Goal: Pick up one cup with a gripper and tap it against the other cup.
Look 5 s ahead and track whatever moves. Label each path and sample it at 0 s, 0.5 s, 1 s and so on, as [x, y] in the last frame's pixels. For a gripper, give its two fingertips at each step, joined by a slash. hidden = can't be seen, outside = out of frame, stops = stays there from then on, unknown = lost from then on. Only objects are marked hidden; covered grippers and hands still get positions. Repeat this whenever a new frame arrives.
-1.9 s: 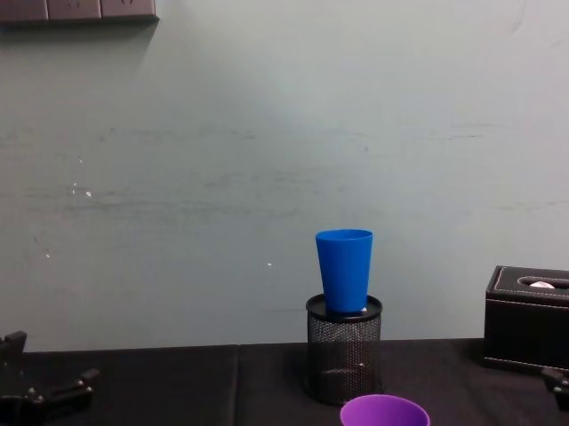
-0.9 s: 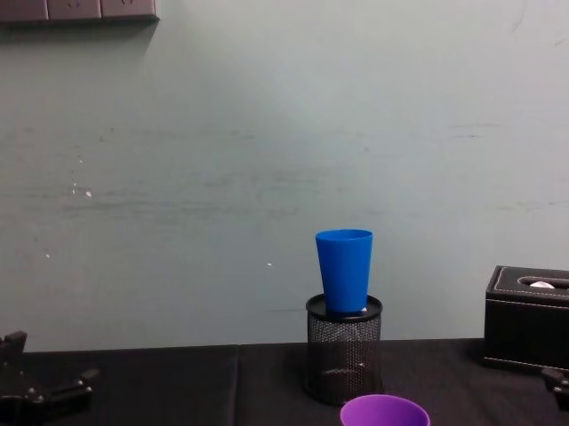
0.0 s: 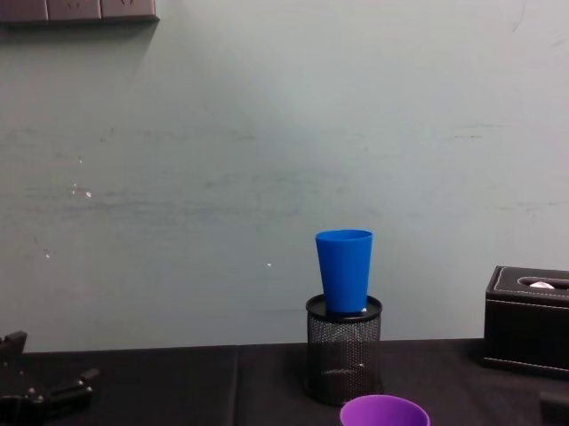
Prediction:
purple plastic cup: [383, 424] [383, 424] [383, 424] [383, 424] [384, 424] [386, 424] [388, 424] [390, 424] [392, 415] [391, 378] [390, 334]
robot's right gripper: [543, 410]/outside outside/[536, 413] outside/[490, 423] outside outside/[409, 408] outside/[407, 410] outside/[404, 412] outside/[401, 414] [368, 416]/[403, 379] [367, 377]/[402, 344] [366, 322]/[402, 294]

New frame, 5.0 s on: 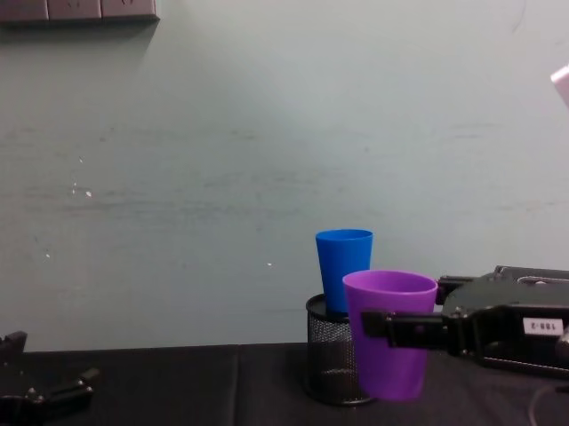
purple plastic cup: [390, 334] [388, 324] [387, 324] [387, 324] [387, 324] [387, 324] [387, 324] [382, 306] [368, 279] [362, 269] [360, 263]
robot's right gripper: [366, 322]/[402, 294] [363, 313]/[400, 285] [363, 313]/[400, 285] [363, 313]/[399, 286] [363, 313]/[399, 285] [363, 313]/[399, 285] [363, 313]/[399, 285] [358, 294]/[396, 269] [342, 265]/[382, 245] [337, 255]/[378, 237] [337, 250]/[378, 234]

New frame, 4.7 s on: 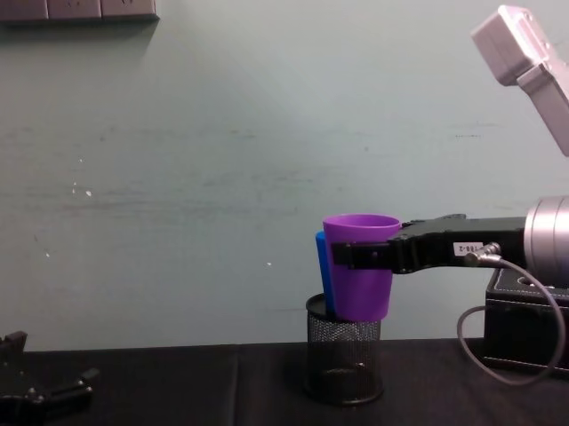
purple plastic cup: [361, 266] [359, 261] [352, 256] [345, 252] [344, 251] [343, 250] [343, 250] [343, 250] [343, 250] [342, 256] [352, 275]
robot's right gripper: [337, 253]/[378, 235] [338, 250]/[378, 235] [329, 246]/[368, 232] [322, 239]/[361, 225] [321, 236]/[360, 222] [321, 237]/[360, 223] [321, 237]/[360, 223] [321, 237]/[360, 223] [321, 237]/[360, 223] [318, 241]/[357, 227] [325, 269]/[363, 250]

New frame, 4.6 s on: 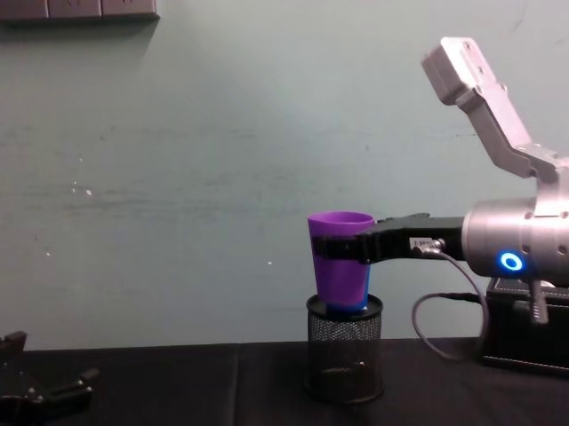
purple plastic cup: [341, 257] [354, 280] [367, 302] [374, 318] [373, 323] stops
robot's right gripper: [318, 245]/[358, 230] [328, 274]/[365, 253] [344, 293]/[379, 271] [353, 304]/[387, 283] [350, 313]/[384, 286] stops

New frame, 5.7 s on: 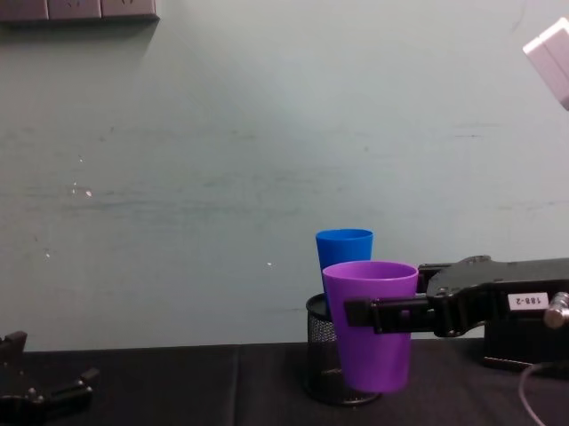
purple plastic cup: [372, 325] [372, 352] [372, 389] [372, 416] [371, 421] [370, 424] stops
robot's right gripper: [350, 313]/[383, 286] [349, 343]/[381, 311] [350, 383]/[382, 347] [350, 423]/[383, 385] outside/[382, 402] outside/[381, 414] outside/[380, 413] outside/[380, 413] outside/[380, 413] outside/[381, 413] outside/[389, 387]

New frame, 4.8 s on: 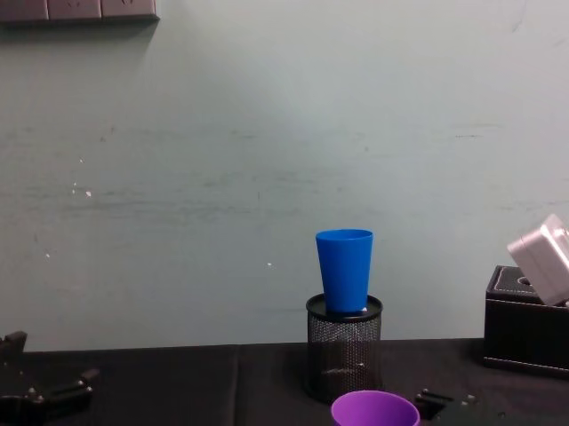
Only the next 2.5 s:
robot's right gripper: outside/[386, 407] [352, 346]/[398, 316] [442, 342]/[507, 316] [443, 355]/[507, 329] stops

